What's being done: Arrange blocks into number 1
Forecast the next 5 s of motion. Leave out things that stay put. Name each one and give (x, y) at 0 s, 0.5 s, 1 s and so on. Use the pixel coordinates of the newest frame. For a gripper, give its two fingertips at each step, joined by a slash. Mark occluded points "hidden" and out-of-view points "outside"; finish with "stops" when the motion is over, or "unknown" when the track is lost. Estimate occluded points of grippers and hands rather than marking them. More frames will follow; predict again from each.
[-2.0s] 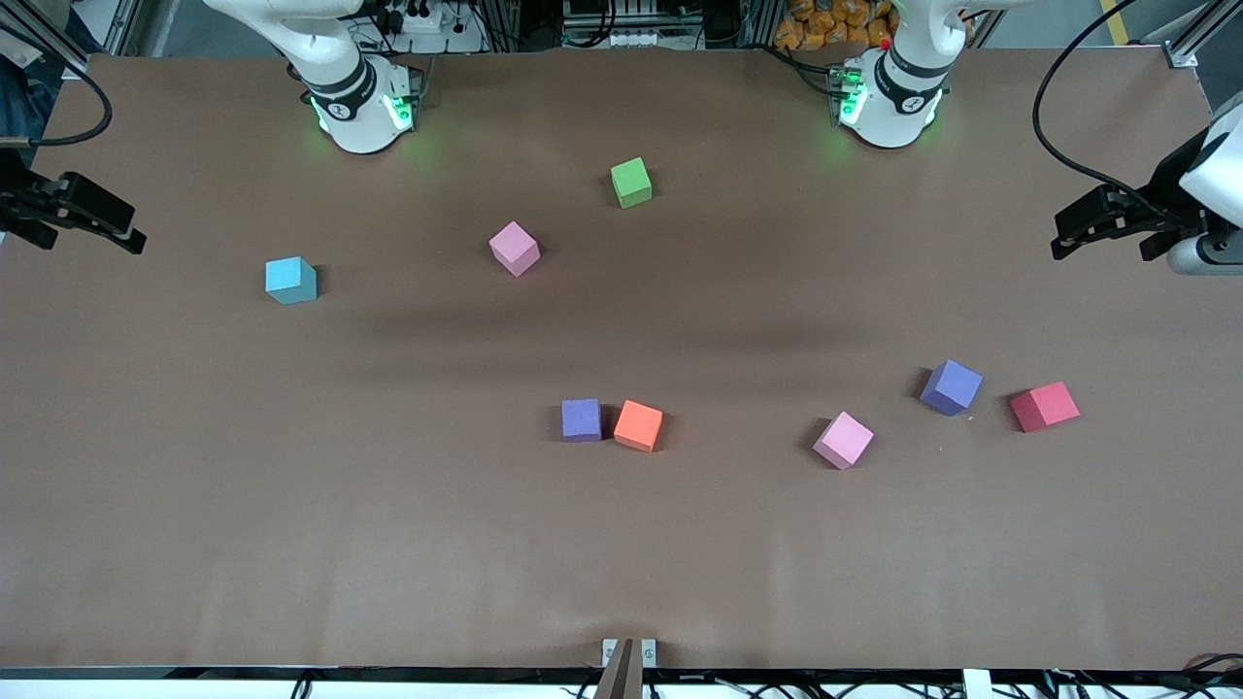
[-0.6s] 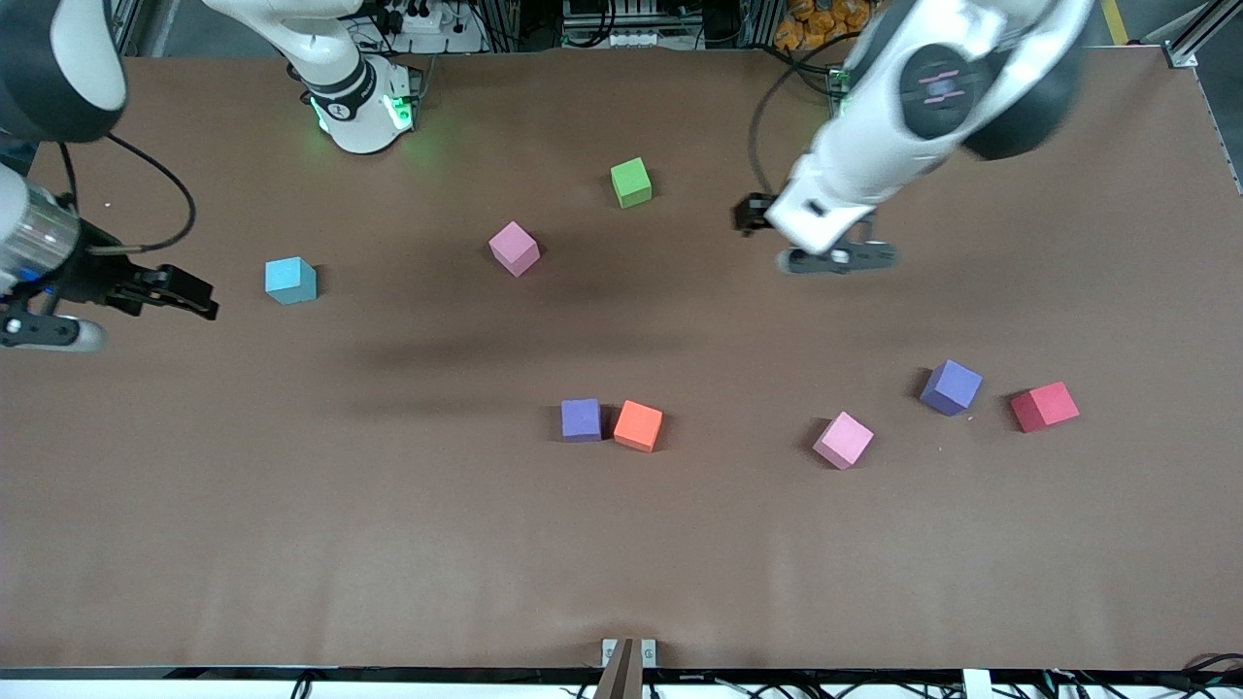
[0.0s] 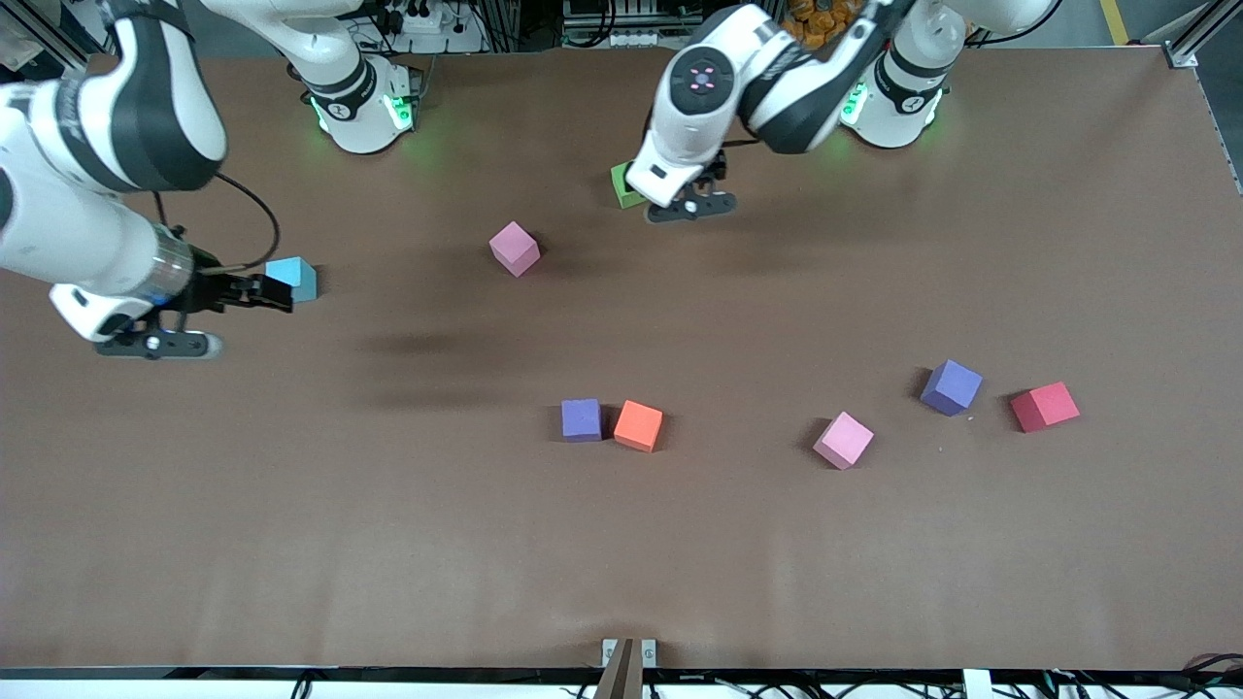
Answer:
robot's left gripper: (642, 192)/(695, 184) (613, 190)/(660, 177) (609, 192)/(654, 178) (604, 192)/(646, 179) (604, 185)/(631, 179) (606, 182)/(634, 180) (617, 196)/(645, 197) (617, 202)/(651, 202) (606, 212)/(653, 208) (615, 222)/(664, 210) (701, 311)/(754, 296)
robot's right gripper: (228, 306)/(291, 306) (306, 312)/(358, 320) (369, 296)/(416, 315) (404, 276)/(448, 297) (429, 261)/(470, 284) (441, 259)/(479, 284) (466, 247)/(503, 273) (468, 245)/(506, 271) (476, 248)/(513, 274) (485, 242)/(522, 267) (486, 239)/(524, 263)

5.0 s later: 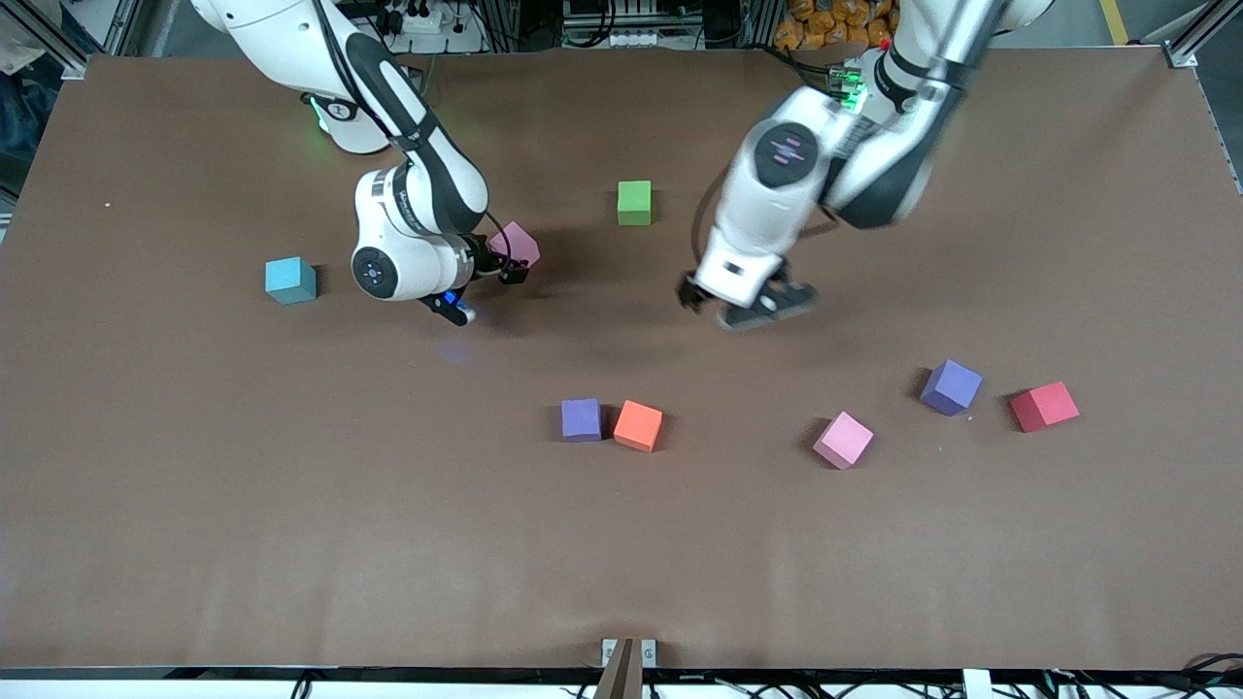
pink block: (515, 249) (515, 249) (540, 258) (572, 261) (597, 258) (616, 251) (633, 243) (637, 233) stops
purple block: (950, 386) (950, 386) hidden hidden (950, 386) (950, 386) (950, 386) (950, 386) (950, 386) (916, 379) (852, 363)
robot's left gripper: (695, 306)/(748, 291) (831, 381)/(889, 372) (892, 396)/(950, 398) (965, 406)/(1023, 399) (965, 396)/(1023, 409) (952, 385)/(1003, 414) (935, 379)/(982, 408) (930, 374)/(975, 403) (933, 380)/(968, 402) (915, 378)/(946, 393) (836, 357)/(868, 368)
robot's right gripper: (486, 239)/(524, 263) (498, 240)/(524, 256) (523, 254)/(549, 265) (552, 262)/(583, 265) (588, 259)/(619, 259) (605, 254)/(635, 253) (615, 240)/(645, 238) (619, 231)/(649, 228) (609, 229)/(657, 224) (550, 260)/(603, 257) (475, 332)/(531, 335)

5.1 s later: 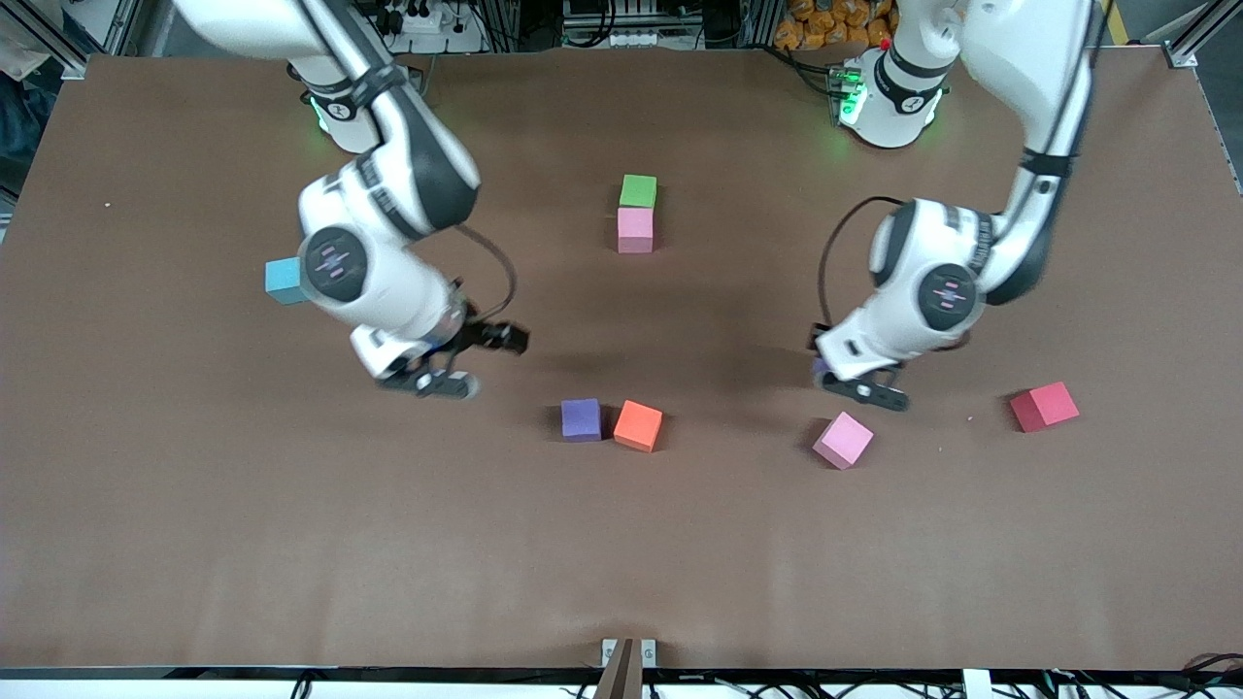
purple block: (837, 359) hidden (664, 284) hidden hidden hidden hidden hidden (637, 254) stops
purple block: (581, 419) (581, 419) (581, 419) (581, 419) (581, 419) (581, 419) (581, 419) (581, 419) (581, 419) (577, 423) (595, 383)
robot's left gripper: (819, 353)/(852, 363) (717, 317)/(750, 324) (658, 285)/(689, 289) (630, 275)/(661, 276) (617, 264)/(647, 265) (617, 258)/(646, 258) (620, 257)/(649, 257) (609, 258)/(657, 258) (637, 275)/(689, 272) (730, 345)/(786, 339) (826, 394)/(885, 398)
robot's right gripper: (463, 344)/(519, 349) (449, 395)/(499, 403) (459, 406)/(509, 412) (497, 408)/(547, 410) (511, 410)/(560, 412) (532, 406)/(581, 405) (548, 412)/(597, 410) (557, 414)/(606, 410) (558, 416)/(605, 411) (563, 421)/(594, 419) (580, 398)/(610, 399)

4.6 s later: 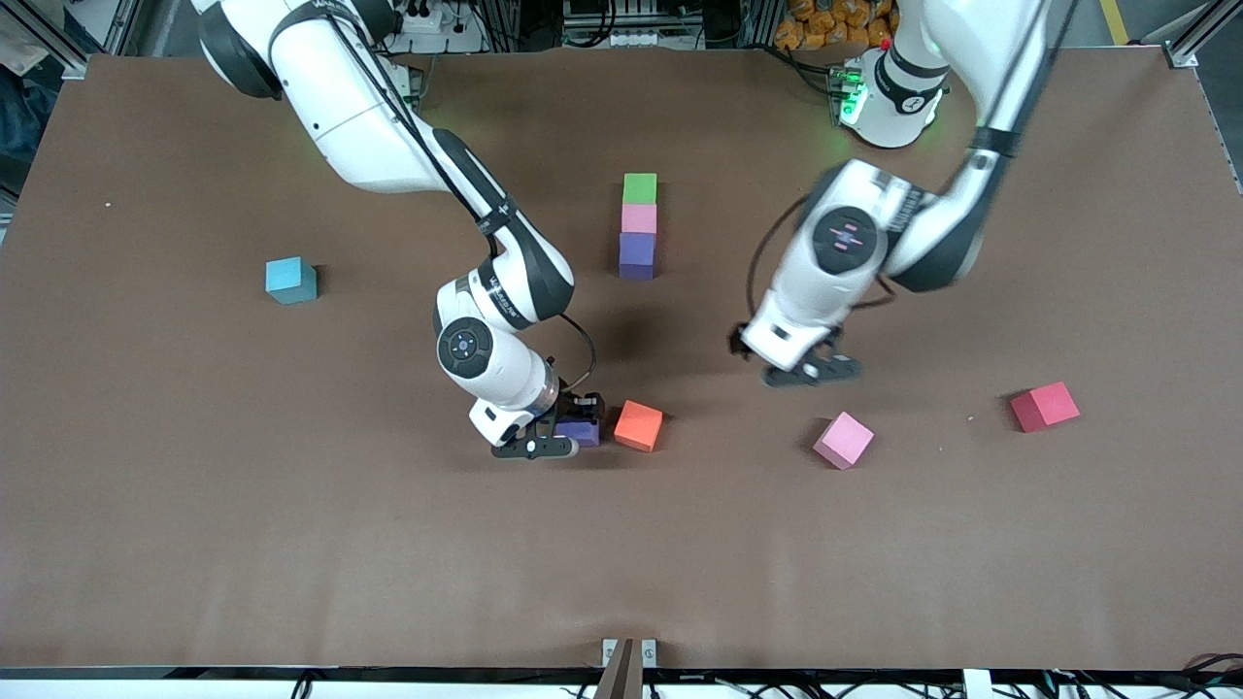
purple block: (577, 423) (599, 374) (622, 325) (633, 300) (638, 287) stops
pink block: (843, 441) (843, 441) (843, 441) (843, 441) (843, 441) (843, 441) (843, 441) (839, 440) (820, 436) (787, 404) hidden
robot's left gripper: (747, 356)/(803, 349) (832, 397)/(890, 404) (832, 407)/(883, 433) (841, 418)/(890, 446) (837, 422)/(886, 450) (835, 423)/(884, 450) (828, 423)/(876, 451) (823, 426)/(867, 452) (806, 432)/(837, 445) (767, 388)/(799, 397) (708, 356)/(740, 359)
robot's right gripper: (564, 421)/(594, 420) (581, 386)/(613, 386) (611, 314)/(641, 314) (616, 295)/(646, 295) (627, 280)/(656, 279) (622, 278)/(655, 276) (589, 287)/(640, 287) (470, 330)/(530, 330) (319, 334)/(386, 333) (229, 334)/(301, 336) (155, 329)/(229, 333)

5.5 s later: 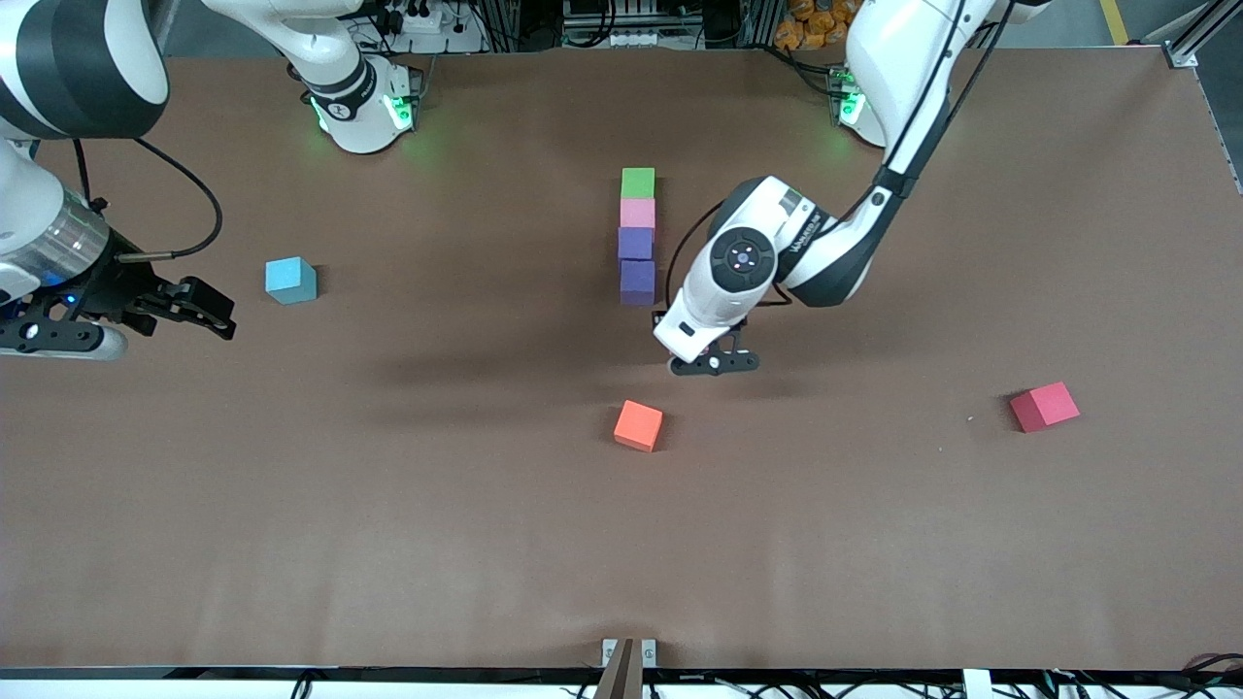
robot's left gripper: (673, 334)/(704, 332) (648, 324)/(677, 319) (629, 318)/(658, 313) (630, 319)/(660, 316) (630, 319)/(660, 318) (628, 317)/(657, 316) (625, 314)/(655, 314) (621, 311)/(650, 311) (612, 315)/(661, 314) (690, 357)/(750, 347) (920, 378)/(987, 360)
robot's right gripper: (156, 330)/(229, 334) (159, 335)/(232, 338) (148, 312)/(222, 316) (141, 308)/(215, 312) (109, 305)/(186, 304) (79, 286)/(158, 287) (77, 285)/(157, 286) (78, 285)/(157, 286) (75, 285)/(154, 286) (74, 284)/(153, 286) (64, 282)/(145, 284)

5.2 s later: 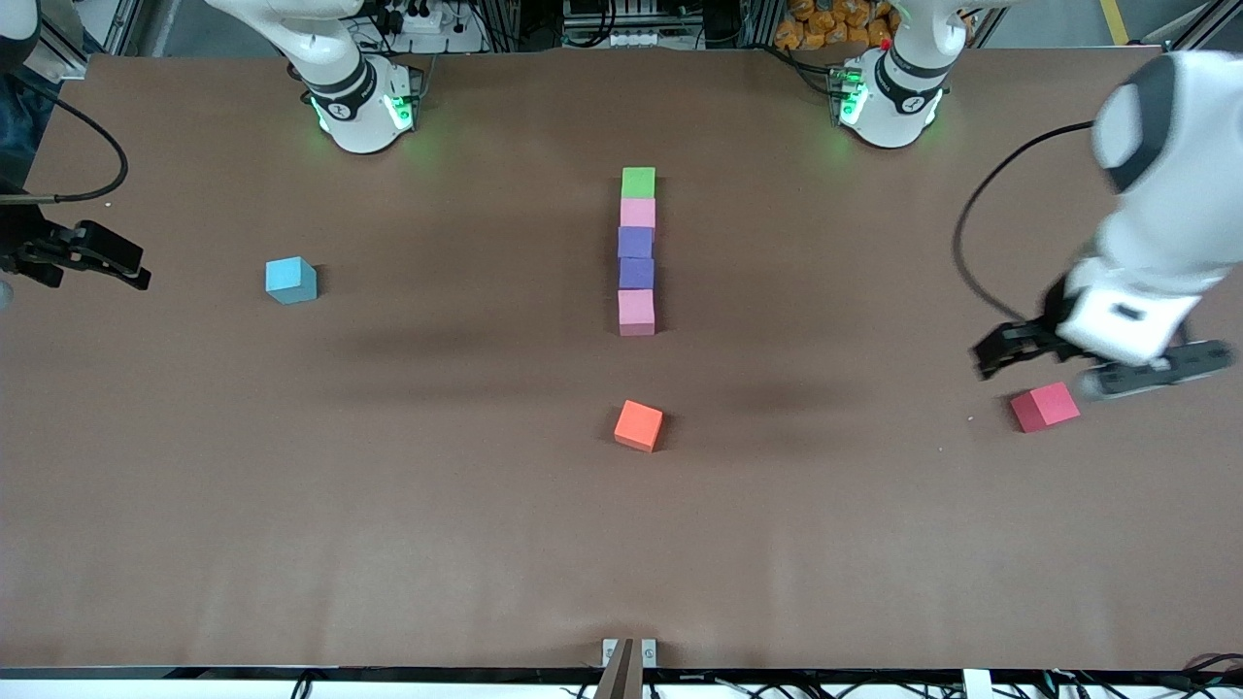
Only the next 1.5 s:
robot's left gripper: (985, 373)/(1054, 356) (1096, 300)/(1170, 286) (1115, 238)/(1194, 222) (1051, 238)/(1133, 234)

